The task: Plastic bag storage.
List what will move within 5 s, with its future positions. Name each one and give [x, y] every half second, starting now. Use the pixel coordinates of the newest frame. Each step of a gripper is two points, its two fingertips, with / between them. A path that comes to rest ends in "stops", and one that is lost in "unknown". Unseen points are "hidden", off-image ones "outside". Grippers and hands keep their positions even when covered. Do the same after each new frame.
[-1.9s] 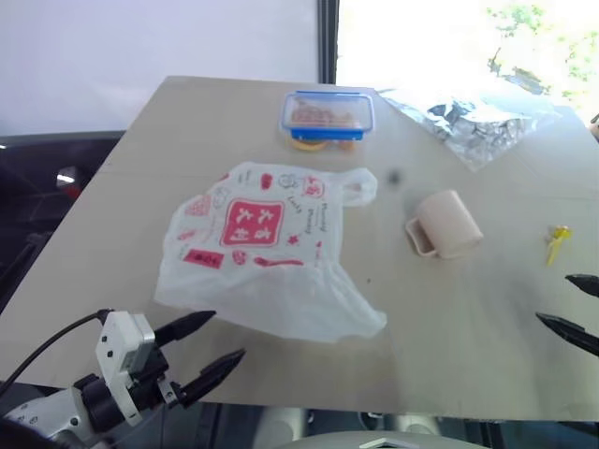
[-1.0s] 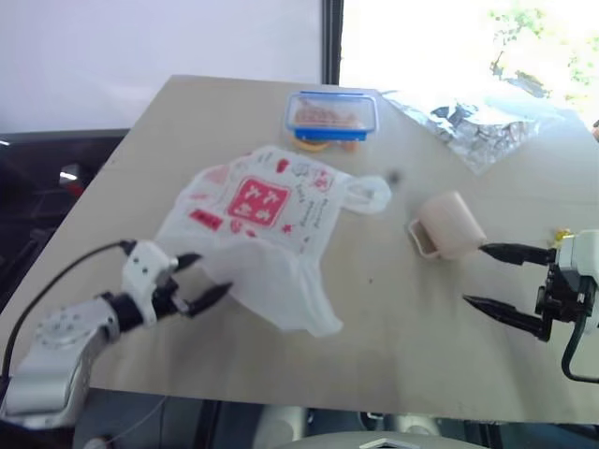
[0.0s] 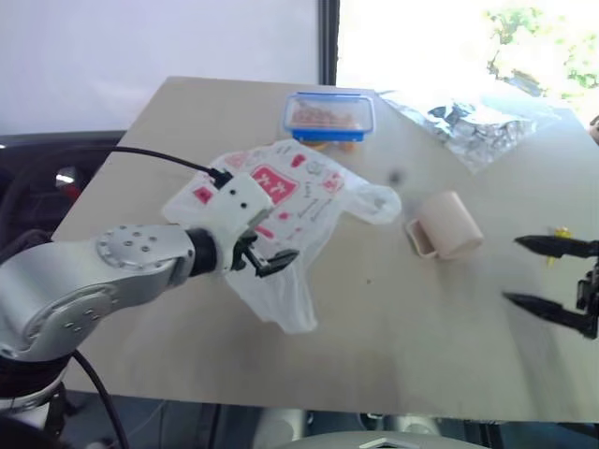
white plastic bag with red print: [273, 219] [273, 219] [276, 204] [279, 185] [281, 187] [283, 190] [285, 193] [290, 198] [288, 196] [277, 203] [279, 202]
pale pink mug: [446, 225] [446, 225] [446, 225] [446, 225] [448, 225] [466, 215] [431, 202] [363, 190] hidden hidden hidden
left gripper: [270, 224]/[299, 252] [290, 236]/[321, 268] [293, 223]/[305, 229] [278, 141]/[281, 145] [293, 135]/[295, 138] [300, 138]/[302, 141] [302, 147]/[304, 150] [315, 152]/[319, 155] [317, 155]/[321, 159] [306, 153]/[309, 157] [313, 152]/[316, 156]
right gripper: [514, 239]/[502, 294] [529, 233]/[524, 293] [512, 239]/[507, 299] [458, 222]/[433, 267] [430, 228]/[399, 267] [433, 236]/[406, 259] [410, 221]/[393, 234] [353, 210]/[346, 218] [265, 194]/[262, 203] [322, 160]/[315, 200] [409, 185]/[395, 212]

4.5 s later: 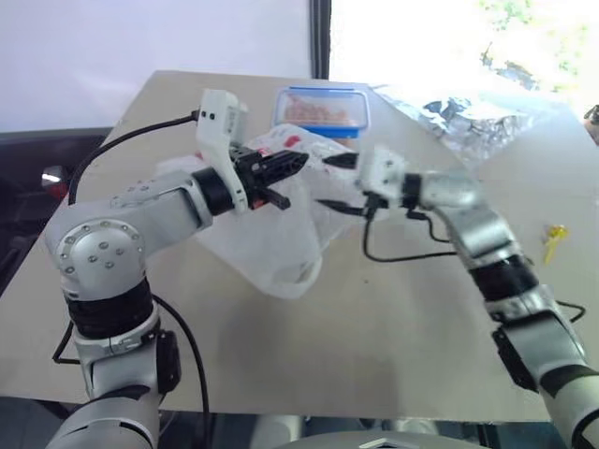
white plastic bag with red print: [277, 203] [279, 202] [280, 202] [282, 201] [280, 199] [278, 195] [280, 196] [280, 199] [272, 204] [265, 206] [263, 198]
yellow lollipop: [558, 242] [558, 242] [558, 242] [558, 242] [416, 220] [306, 181] [300, 173] [304, 173] hidden hidden [297, 172]
left gripper: [306, 153]/[309, 157] [313, 152]/[316, 156] [319, 151]/[322, 154] [325, 150]/[328, 153] [314, 140]/[316, 144] [303, 135]/[305, 139] [290, 146]/[292, 150] [292, 147]/[294, 150] [270, 183]/[277, 195] [271, 303]/[289, 334] [305, 276]/[315, 284]
right gripper: [322, 160]/[315, 200] [409, 185]/[395, 212] [496, 211]/[474, 224] [561, 231]/[545, 230] [414, 211]/[406, 215] [313, 175]/[308, 184] [361, 149]/[347, 169] [389, 174]/[384, 184] [392, 172]/[389, 177] [383, 173]/[380, 178] [382, 175]/[379, 180]

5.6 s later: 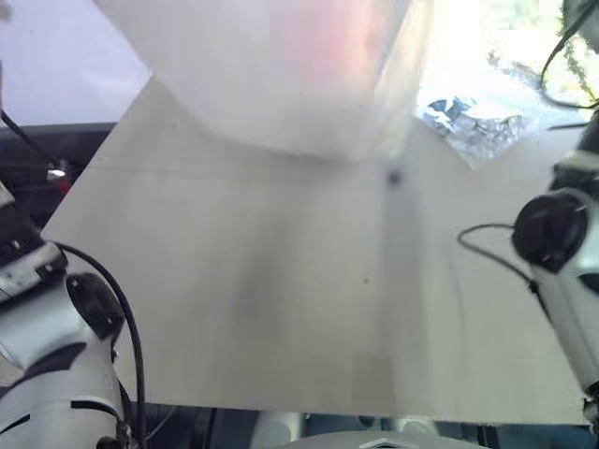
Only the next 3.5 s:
white plastic bag with red print: [285, 51] [386, 56] [435, 150] [404, 160] [397, 174] [401, 196] [399, 201] [399, 204]
pale pink mug: hidden hidden [445, 154] [414, 168] hidden hidden hidden hidden
left gripper: outside [225, 0]/[230, 0] [285, 91]/[288, 94] [333, 180]/[347, 189] [316, 202]/[332, 212] [280, 213]/[296, 224] [281, 226]/[297, 240] [284, 236]/[302, 255]
right gripper: outside outside [490, 137]/[487, 142] [474, 157]/[470, 163] [462, 204]/[458, 212] [446, 275]/[442, 285] [474, 282]/[462, 304] [506, 282]/[486, 319]

